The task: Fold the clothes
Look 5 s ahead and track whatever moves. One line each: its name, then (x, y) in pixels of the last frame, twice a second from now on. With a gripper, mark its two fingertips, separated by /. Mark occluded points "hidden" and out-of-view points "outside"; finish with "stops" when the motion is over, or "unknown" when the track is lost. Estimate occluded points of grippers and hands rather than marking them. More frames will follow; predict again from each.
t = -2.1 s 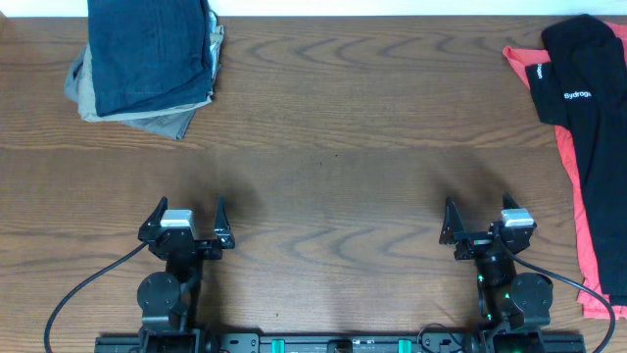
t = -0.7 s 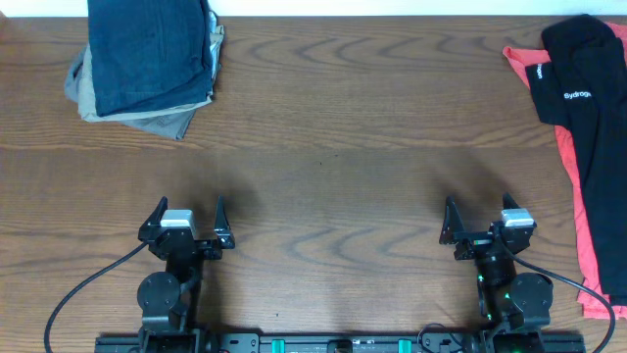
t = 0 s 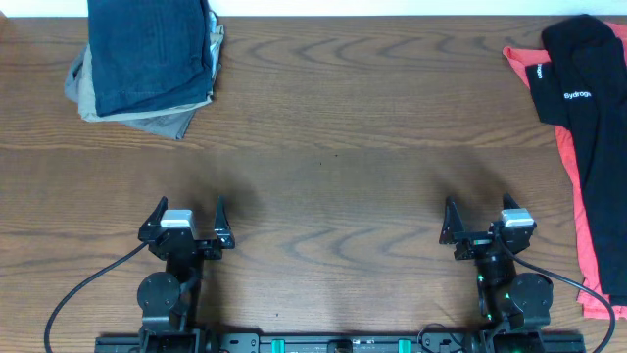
robot's right gripper: (449, 197)/(501, 194) (427, 206)/(458, 200) (443, 197)/(475, 186) (488, 108)/(541, 123) (548, 59)/(604, 77) (544, 90)/(590, 98) (537, 102)/(566, 106) (536, 104)/(566, 109) (543, 107)/(560, 110) (556, 112)/(556, 112) (583, 92)/(583, 92)

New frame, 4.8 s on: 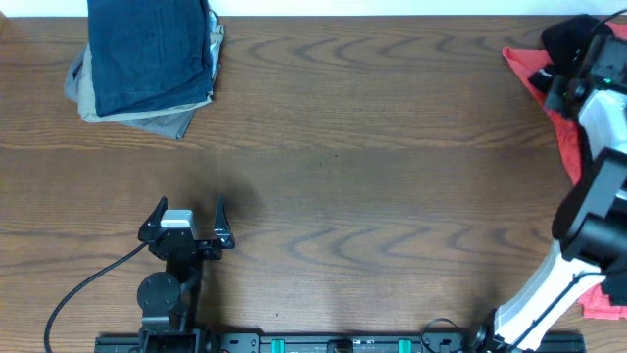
black shirt with white logos: (603, 139) (600, 135) (554, 133) (424, 150) (319, 164) stops
robot's right gripper: (574, 95)/(576, 96) (584, 90)/(584, 90) (486, 38)/(486, 38) (285, 140)/(296, 135) (368, 114)/(418, 108) (423, 106)/(471, 115) (412, 120)/(446, 125) (410, 112)/(438, 115) (411, 115)/(433, 118) (419, 118)/(422, 118) (435, 118)/(435, 118)

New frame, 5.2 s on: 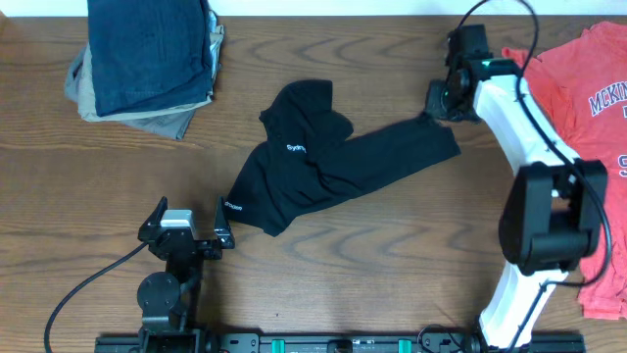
black shirt with white logos: (319, 164) (319, 164) (319, 164) (319, 164) (319, 164) (319, 164) (321, 164) (329, 163) (337, 163) (349, 165) (359, 168)
robot's left gripper: (167, 199)/(219, 198) (167, 199)/(219, 198) (167, 199)/(219, 198) (167, 199)/(219, 198) (167, 199)/(219, 198) (167, 199)/(219, 198) (167, 199)/(219, 198) (167, 199)/(219, 198) (167, 199)/(219, 198) (170, 199)/(222, 199) (215, 204)/(251, 206)
robot's right gripper: (440, 108)/(443, 109) (410, 114)/(428, 117) (413, 121)/(419, 121) (417, 121)/(419, 121) (414, 125)/(425, 127) (419, 127)/(419, 127) (436, 115)/(436, 115) (459, 115)/(459, 115) (494, 135)/(494, 135) (523, 137)/(523, 137) (532, 143)/(532, 143)

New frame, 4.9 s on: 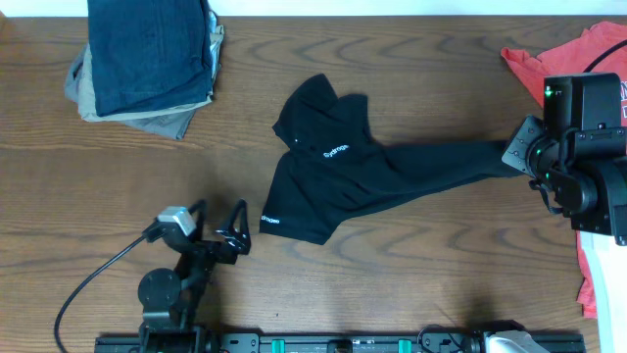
black shirt with white logos: (359, 168) (359, 168) (359, 168) (359, 168) (359, 168) (359, 168) (359, 168) (360, 168) (362, 170) (362, 175) (362, 180)
robot's left gripper: (206, 201)/(244, 202) (222, 206)/(261, 208) (220, 198)/(262, 194) (245, 214)/(284, 209) (240, 214)/(280, 209) (247, 217)/(286, 215) (245, 223)/(273, 220) (259, 226)/(260, 226) (247, 197)/(248, 197) (228, 224)/(229, 224) (230, 223)/(231, 223)
robot's right gripper: (532, 143)/(532, 143) (532, 141)/(532, 141) (529, 136)/(529, 136) (528, 134)/(528, 134) (521, 132)/(521, 132) (520, 127)/(520, 127) (519, 125)/(519, 125) (518, 125)/(518, 125) (522, 108)/(522, 108) (540, 72)/(574, 94) (488, 126)/(524, 146)

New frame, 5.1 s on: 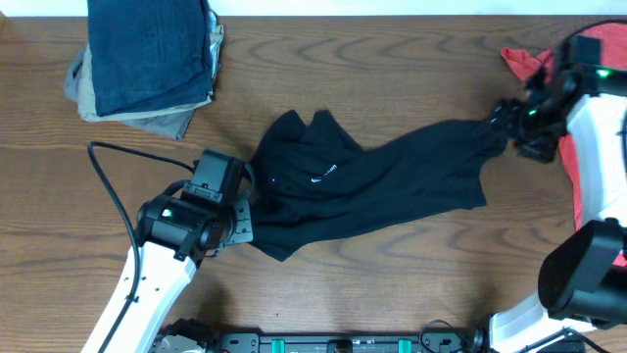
robot's right gripper: (475, 136)/(512, 153) (430, 185)/(462, 192) (431, 194)/(451, 198) (445, 189)/(446, 189) (435, 194)/(450, 195) (420, 197)/(445, 194) (427, 199)/(442, 197) (435, 192)/(435, 192) (424, 202)/(439, 199) (435, 198)/(435, 198) (434, 192)/(437, 192)

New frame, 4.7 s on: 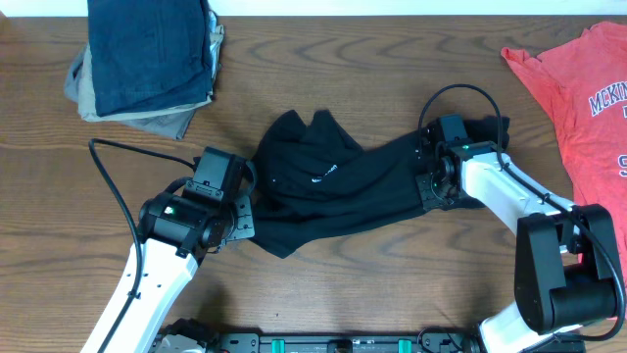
black shirt with white logos: (363, 180) (363, 178) (363, 178) (361, 177) (357, 173) (352, 166) stops
robot's right gripper: (434, 197)/(436, 196) (434, 191)/(437, 190) (432, 190)/(439, 188) (435, 182)/(435, 182) (448, 135)/(448, 135) (447, 89)/(450, 89) (437, 114)/(484, 117) (476, 129)/(503, 139) (461, 142)/(484, 150) (454, 146)/(478, 154) (459, 147)/(463, 148)

